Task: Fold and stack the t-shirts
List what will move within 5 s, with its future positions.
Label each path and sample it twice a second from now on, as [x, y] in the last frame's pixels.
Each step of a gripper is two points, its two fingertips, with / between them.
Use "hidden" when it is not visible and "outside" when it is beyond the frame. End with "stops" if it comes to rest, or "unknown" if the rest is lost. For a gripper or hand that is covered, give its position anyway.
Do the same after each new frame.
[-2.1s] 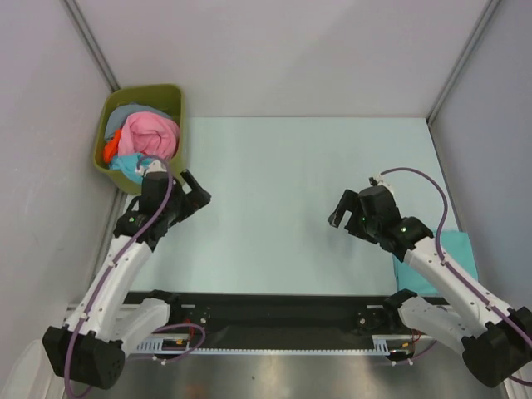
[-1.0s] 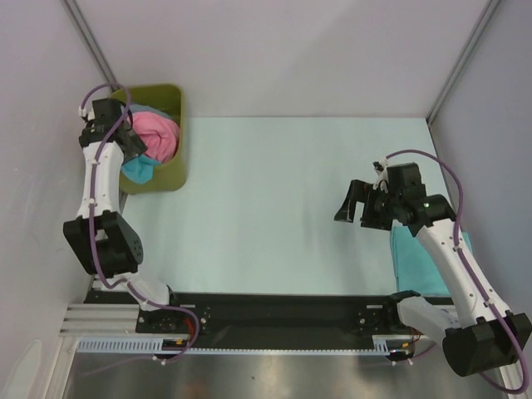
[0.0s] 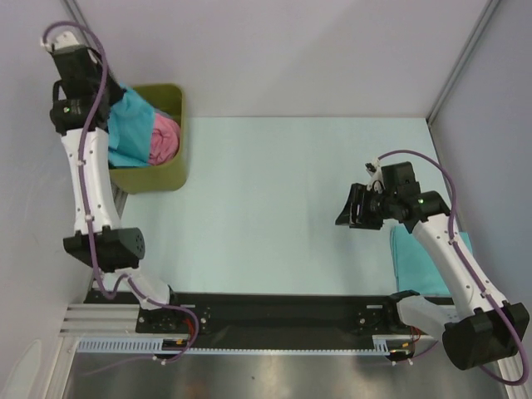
turquoise t-shirt: [129, 129] [166, 167] [214, 218] [254, 261] [254, 261] [254, 261] [254, 260] [242, 244] [214, 209] [186, 173] [214, 184]
robot's left gripper: [116, 88]/[116, 88] [70, 59]/[70, 59] [226, 177]/[250, 173] [208, 216]/[225, 212] [215, 236]/[234, 233] [232, 226]/[238, 225] [234, 227]/[234, 227] [206, 174]/[206, 174] [105, 139]/[105, 139] [91, 120]/[91, 120] [201, 138]/[201, 138]
robot's right gripper: [337, 222]/[349, 225] [336, 222]/[351, 225] [322, 224]/[342, 226] [269, 224]/[281, 224] [269, 199]/[287, 200] [275, 207]/[283, 207] [278, 207]/[280, 207] [281, 169]/[281, 169] [243, 77]/[243, 77] [234, 66]/[234, 66] [269, 76]/[269, 76]

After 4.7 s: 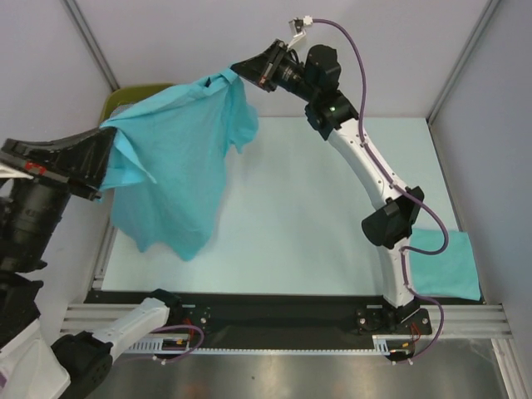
turquoise t-shirt: [175, 160] [239, 200] [270, 216] [281, 220] [281, 220] [281, 220] [276, 222] [271, 225] [274, 217] [278, 208] [278, 208]
robot's left gripper: [116, 121]/[116, 121] [257, 167]/[257, 167] [333, 220]/[341, 226] [248, 187]/[270, 190] [222, 221]/[242, 222] [237, 223]/[237, 223] [206, 193]/[206, 193] [190, 204]/[190, 204] [215, 177]/[215, 177] [202, 167]/[226, 170] [177, 227]/[185, 225]
robot's right gripper: [234, 67]/[234, 67] [300, 109]/[300, 109] [358, 151]/[362, 155] [334, 180]/[352, 184] [332, 224]/[350, 229] [337, 228]/[338, 228] [357, 216]/[357, 216] [366, 224]/[366, 224] [366, 206]/[366, 206] [366, 197]/[381, 203] [346, 254]/[349, 255]

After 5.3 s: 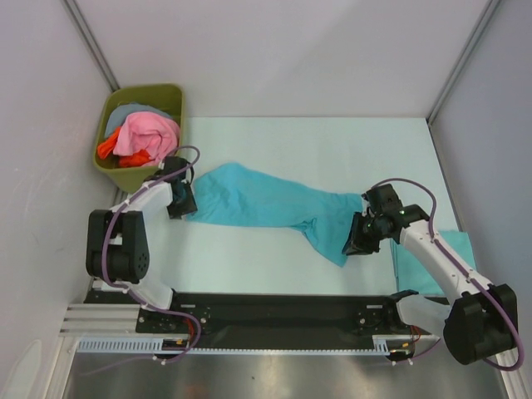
robot's right gripper: [343, 252]/[346, 253] [343, 251]/[347, 252] [344, 252]/[348, 253] [343, 253]/[346, 254] [345, 255]/[348, 256] [345, 256]/[349, 257] [344, 262]/[349, 264] [341, 268]/[345, 272] stops

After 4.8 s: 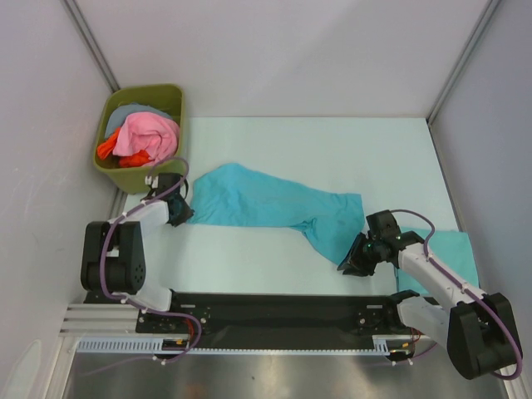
turquoise t-shirt: [278, 208] [278, 208] [278, 208] [278, 209] [278, 209] [277, 206] [275, 206] [272, 210] [280, 231] [287, 247] [290, 252]
robot's left gripper: [184, 220]/[188, 217] [184, 221]/[190, 217] [187, 219]/[187, 219] [187, 227]/[187, 227] [186, 227]/[186, 227] [182, 218]/[182, 218] [163, 147]/[163, 147] [117, 134]/[117, 134] [91, 149]/[91, 149] [88, 166]/[88, 166] [62, 195]/[62, 195]
robot's right gripper: [338, 268]/[343, 272] [342, 270]/[348, 275] [342, 269]/[348, 274] [343, 265]/[349, 270] [342, 261]/[344, 264] [351, 245]/[351, 245] [391, 156]/[391, 156] [467, 143]/[467, 143] [461, 144]/[461, 144] [502, 176]/[502, 176] [517, 199]/[517, 199]

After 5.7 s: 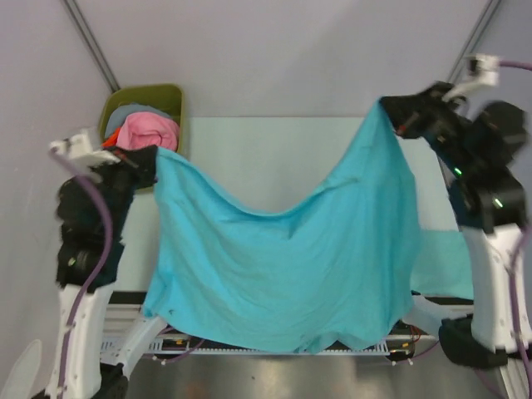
turquoise t-shirt: [295, 259] [295, 229] [294, 200] [294, 184] [297, 226] [299, 244] [298, 225] [297, 222] [296, 225] [297, 231] [298, 233]
robot's left gripper: [155, 144]/[155, 144] [193, 183]/[193, 183] [197, 163]/[197, 163] [161, 117]/[161, 117] [58, 155]/[58, 155] [184, 133]/[184, 133] [205, 167]/[205, 167] [202, 159]/[202, 159] [197, 165]/[197, 165] [195, 182]/[195, 182] [195, 191]/[195, 191]
robot's right gripper: [383, 98]/[383, 98] [353, 143]/[353, 143] [360, 133]/[360, 133] [411, 87]/[411, 87] outside [373, 107]/[373, 107] [363, 135]/[363, 135] [362, 134]/[362, 134] [383, 155]/[383, 155] [380, 194]/[380, 194] [381, 198]/[381, 198]

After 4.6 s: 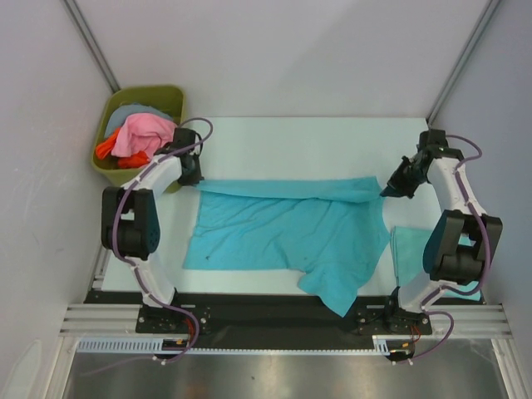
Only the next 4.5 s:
robot's left gripper: [194, 184]/[194, 184] [196, 194]/[196, 194] [196, 198]/[196, 198] [194, 200]/[194, 200] [194, 204]/[194, 204] [195, 202]/[195, 202] [201, 167]/[201, 167] [203, 159]/[203, 159] [198, 185]/[198, 185] [198, 200]/[198, 200]
robot's right gripper: [382, 194]/[382, 194] [381, 200]/[381, 200] [384, 207]/[384, 207] [385, 210]/[385, 210] [384, 219]/[384, 219] [386, 204]/[386, 204] [387, 158]/[387, 158] [382, 152]/[382, 152] [386, 175]/[386, 175] [388, 194]/[388, 194]

